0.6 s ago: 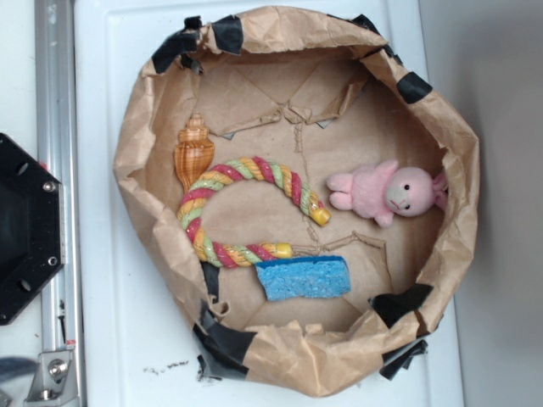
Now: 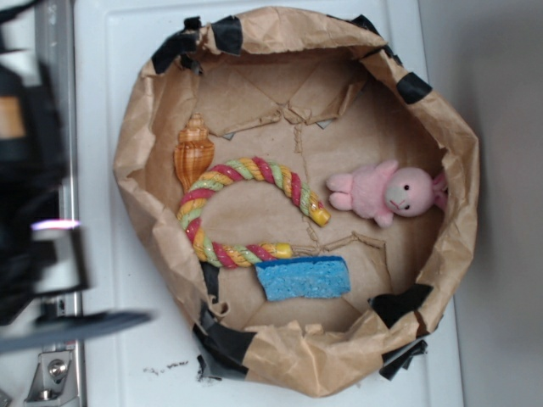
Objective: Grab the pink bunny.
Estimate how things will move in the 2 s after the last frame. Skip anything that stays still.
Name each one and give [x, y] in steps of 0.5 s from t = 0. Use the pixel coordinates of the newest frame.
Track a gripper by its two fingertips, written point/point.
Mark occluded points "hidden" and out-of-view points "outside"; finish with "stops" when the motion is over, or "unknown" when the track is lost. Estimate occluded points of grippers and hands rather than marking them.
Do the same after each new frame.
pink plush bunny: [387, 192] [387, 192] [387, 192] [388, 203] hidden
blue sponge: [303, 278] [303, 278] [303, 278] [280, 288] [269, 293]
black robot gripper: outside [344, 106]/[344, 181] [394, 153]/[382, 219] [381, 175]/[378, 236] [380, 179]/[379, 239]

